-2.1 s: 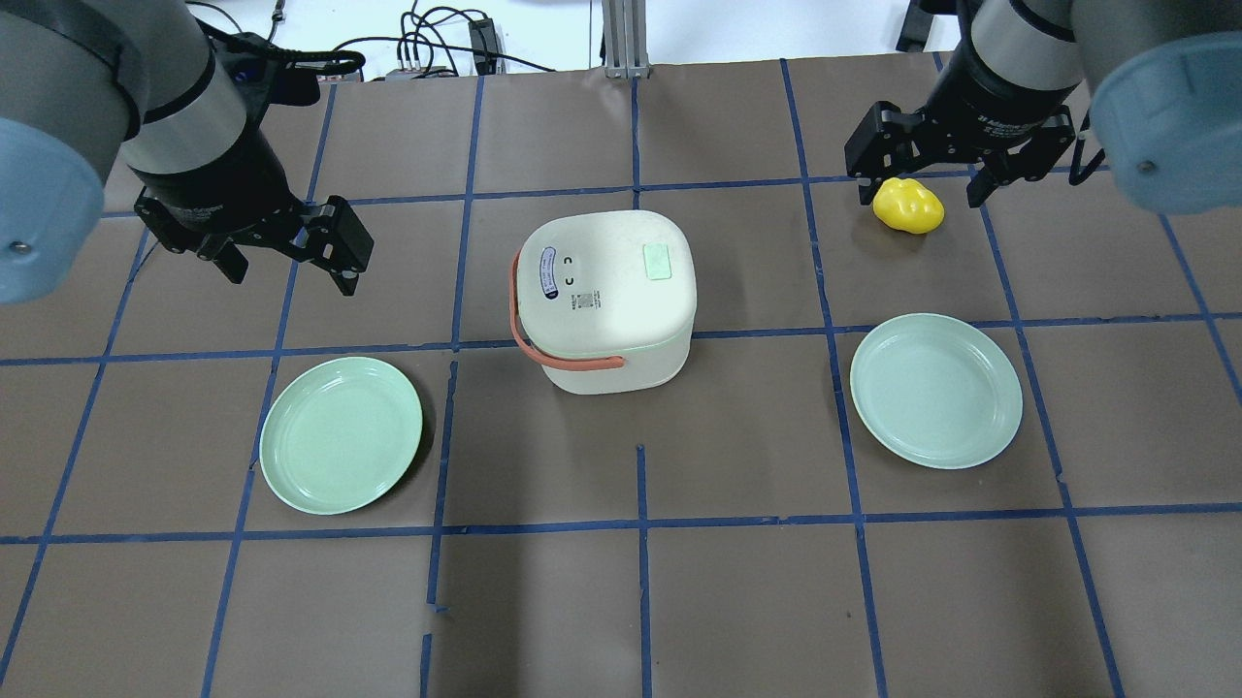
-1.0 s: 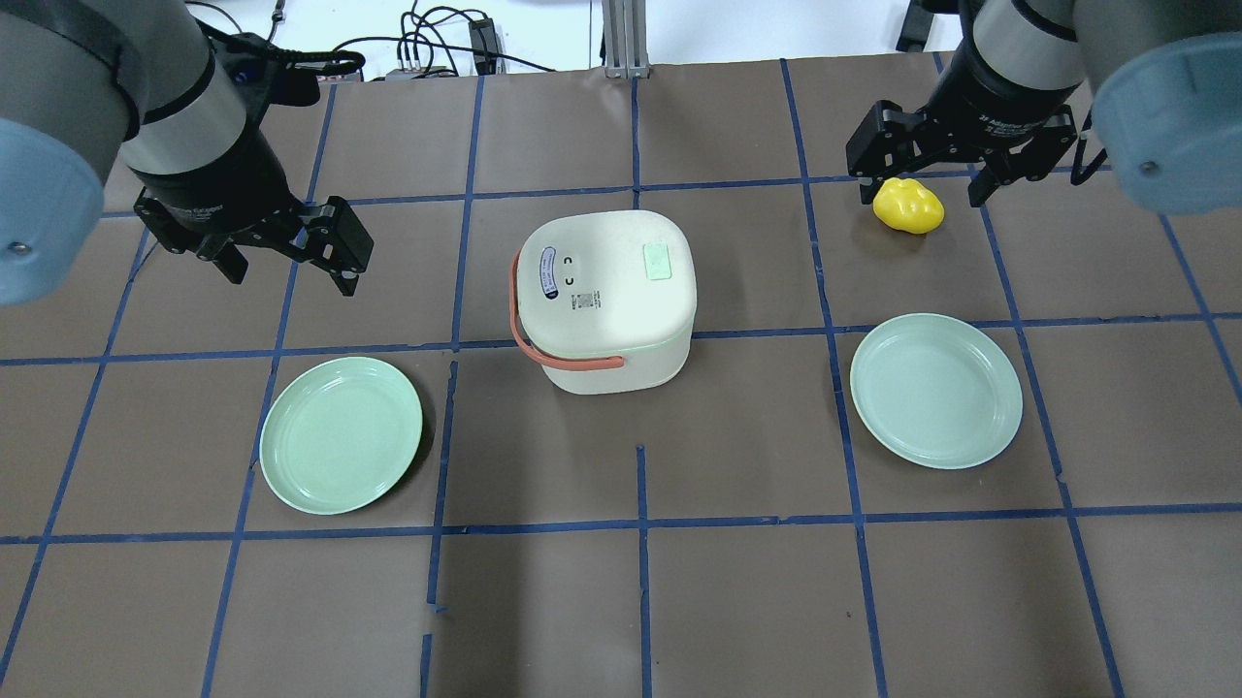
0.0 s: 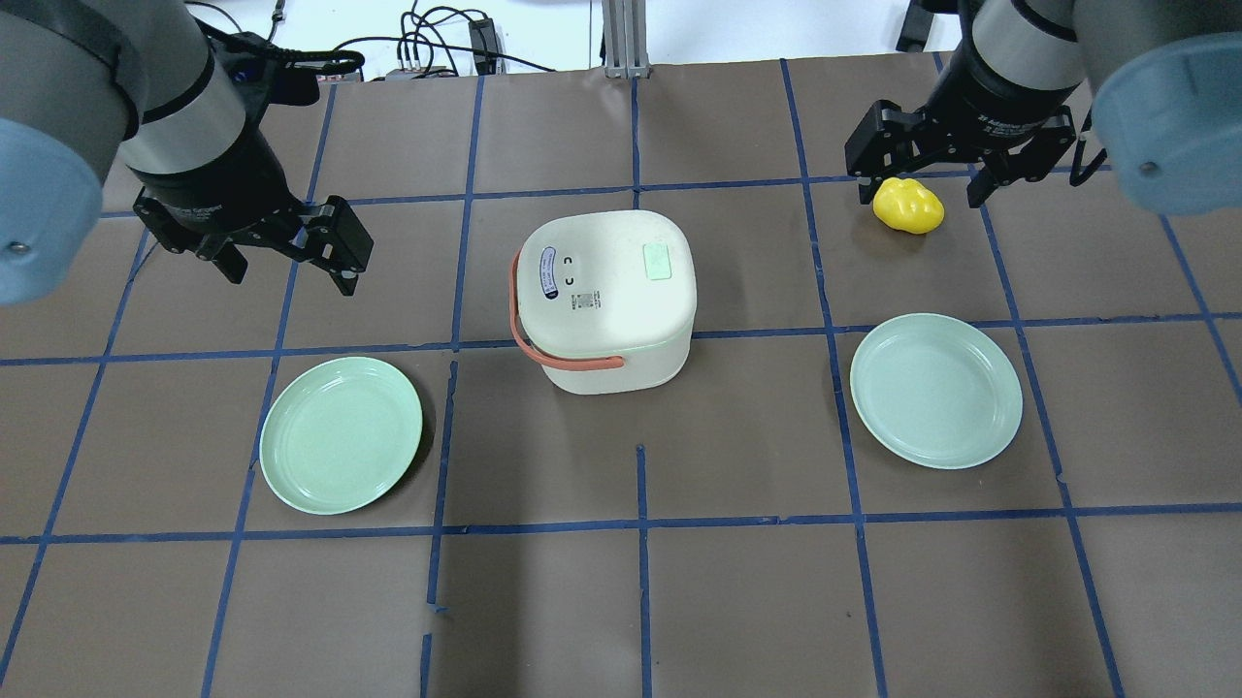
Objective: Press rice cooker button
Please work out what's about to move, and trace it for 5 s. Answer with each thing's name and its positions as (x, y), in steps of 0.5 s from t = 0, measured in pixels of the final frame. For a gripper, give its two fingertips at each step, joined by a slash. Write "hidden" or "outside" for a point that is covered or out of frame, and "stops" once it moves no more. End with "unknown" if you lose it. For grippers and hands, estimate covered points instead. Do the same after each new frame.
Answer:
robot's right gripper: (867, 195)/(968, 199) (866, 210)/(964, 214) (842, 197)/(852, 198) (744, 191)/(744, 191) (711, 204)/(711, 204) (687, 199)/(688, 199) (658, 206)/(658, 206) (654, 224)/(654, 224) (659, 241)/(659, 241) (661, 244)/(662, 244) (664, 255)/(664, 254)

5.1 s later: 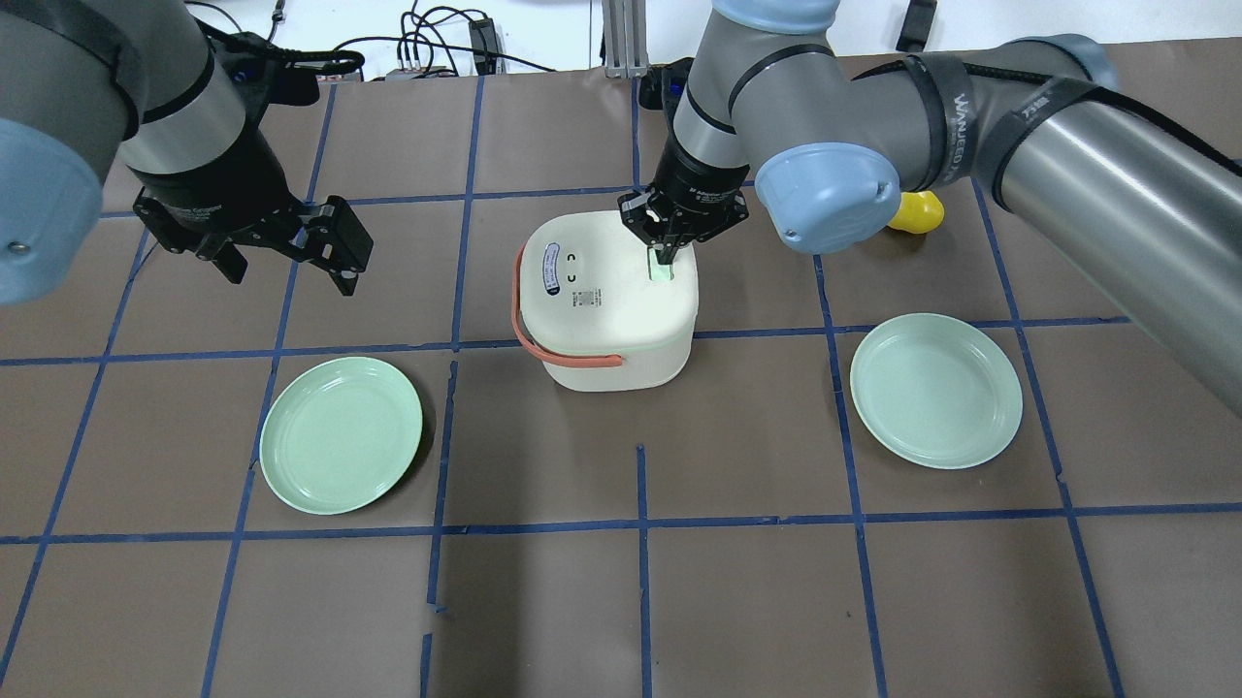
white rice cooker lid: (607, 277) (605, 274) (589, 252) (524, 235) (512, 233) stops
robot's right gripper: (664, 256)/(664, 256) (666, 248)/(666, 248) (675, 213)/(676, 213) (729, 147)/(773, 147) (815, 107)/(911, 108) (853, 114)/(955, 117) (886, 139)/(993, 144) (890, 166)/(998, 172) (889, 171)/(996, 176) (885, 194)/(983, 194) (884, 197)/(983, 196)

